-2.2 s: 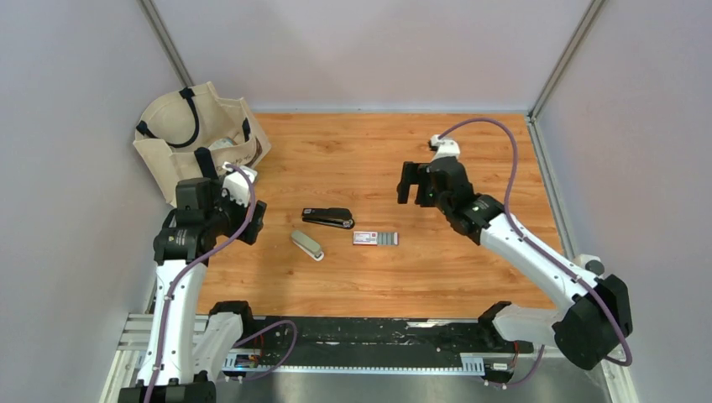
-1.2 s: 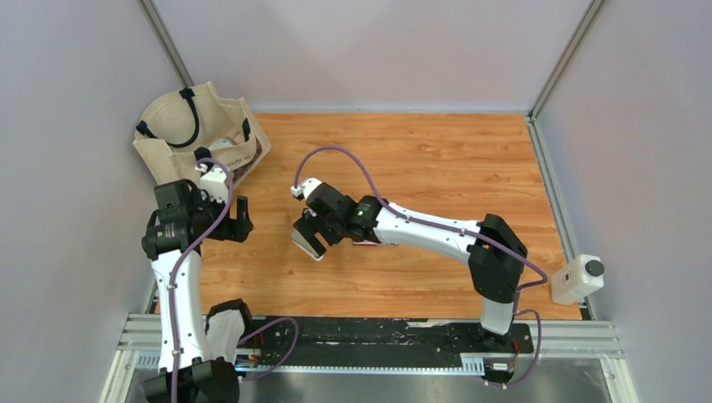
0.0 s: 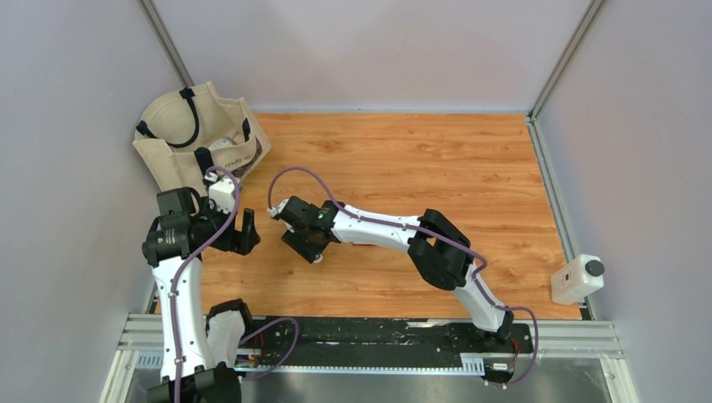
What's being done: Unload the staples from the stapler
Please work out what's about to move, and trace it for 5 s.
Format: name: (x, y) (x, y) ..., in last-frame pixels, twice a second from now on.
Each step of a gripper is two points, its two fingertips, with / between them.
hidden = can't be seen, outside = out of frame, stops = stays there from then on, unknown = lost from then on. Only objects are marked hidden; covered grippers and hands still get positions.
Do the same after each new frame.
beige stapler: (307, 246) (302, 242) (293, 227) (284, 214) (284, 226) (285, 226) (290, 233) (297, 237) (303, 236) (304, 234) (298, 232)
robot's left gripper: (233, 230)/(259, 238) (236, 229)/(261, 239) (245, 229)/(268, 241) (250, 224)/(271, 239) (264, 238)/(279, 255) (268, 240)/(276, 251) (269, 239)/(273, 244) (272, 245)/(272, 245) (272, 237)/(272, 237) (276, 229)/(276, 229) (269, 224)/(275, 233)
robot's right gripper: (310, 257)/(320, 244) (310, 252)/(315, 247) (299, 236)/(306, 231) (292, 223)/(300, 219) (291, 239)/(299, 236) (288, 240)/(295, 237) (296, 253)/(303, 250) (300, 257)/(306, 255) (306, 261)/(312, 257) (311, 258)/(317, 253) (301, 252)/(307, 246)

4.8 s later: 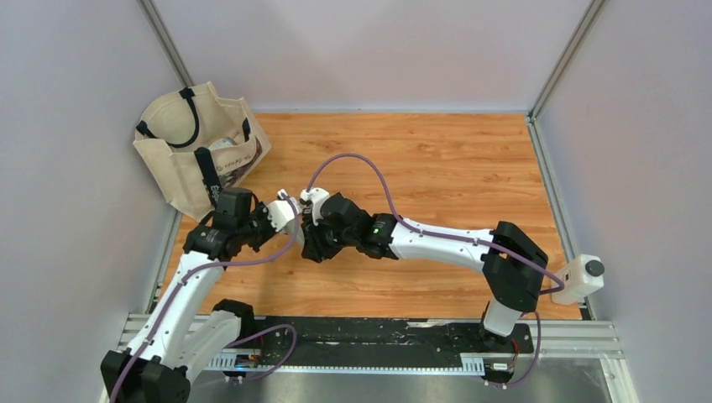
beige stapler: (300, 232) (294, 233) (298, 244) (285, 238) stops
robot's left gripper: (270, 228)/(272, 231) (270, 239)/(281, 253) (237, 207)/(255, 216) (237, 206)/(255, 216) (238, 205)/(256, 215) (246, 212)/(257, 218) (247, 212)/(266, 223) (246, 211)/(269, 224) (261, 211)/(281, 226) (291, 208)/(307, 223) (300, 210)/(316, 227)
robot's right gripper: (304, 255)/(310, 250) (303, 247)/(309, 241) (309, 257)/(315, 251) (290, 247)/(296, 241) (283, 248)/(304, 232) (321, 205)/(342, 185) (336, 229)/(349, 208) (338, 224)/(344, 214) (339, 223)/(345, 217) (343, 219)/(351, 217) (345, 202)/(354, 201)

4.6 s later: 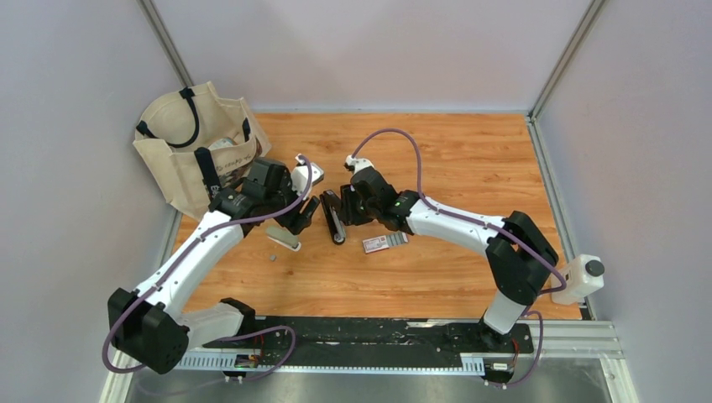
black stapler: (333, 217) (337, 207) (342, 198) (343, 192) (346, 193) (350, 199) (354, 209) (356, 216) (358, 219) (344, 214) (329, 211)
robot's left gripper: (295, 208)/(310, 222) (302, 211)/(318, 228) (323, 211)/(336, 230) (325, 214)/(336, 230) (328, 218)/(334, 227) (323, 216)/(323, 216) (316, 216)/(316, 216) (312, 210)/(312, 210) (313, 214)/(313, 214) (325, 224)/(329, 236) (282, 200)/(291, 207)
robot's right gripper: (341, 216)/(349, 214) (350, 200)/(358, 200) (354, 199)/(362, 200) (352, 197)/(359, 199) (353, 202)/(359, 204) (357, 223)/(363, 224) (361, 241)/(367, 240) (365, 252)/(371, 250) (364, 249)/(371, 247) (344, 194)/(352, 193) (342, 200)/(350, 198)

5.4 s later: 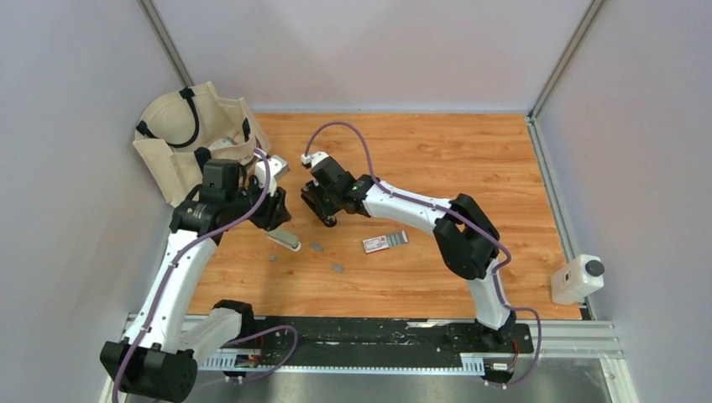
robot's left gripper: (282, 209)/(290, 216) (280, 215)/(289, 222) (277, 220)/(287, 227) (277, 225)/(287, 233) (277, 226)/(287, 234) (276, 227)/(287, 237) (276, 229)/(286, 240) stops
robot's right gripper: (321, 207)/(328, 203) (314, 216)/(329, 205) (341, 204)/(358, 195) (377, 213)/(383, 211) (383, 221)/(392, 218) (389, 229)/(400, 227) (393, 236)/(405, 235) (384, 227)/(395, 226) (379, 233)/(389, 232) stops

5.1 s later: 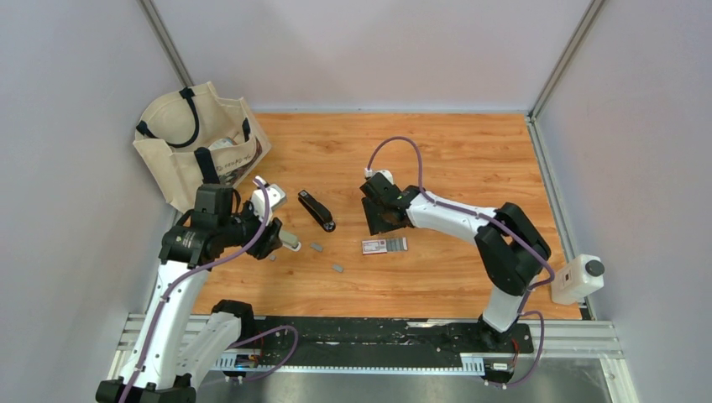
robot's left gripper: (270, 231)/(282, 243) (259, 224)/(273, 233) (246, 224)/(262, 231) stops
robot's right gripper: (375, 230)/(390, 226) (337, 242)/(348, 230) (313, 252)/(321, 239) (311, 252)/(318, 238) (315, 252)/(322, 240) (316, 248)/(320, 242) (327, 246)/(329, 243) (360, 237)/(363, 235) (386, 248)/(389, 247) stops

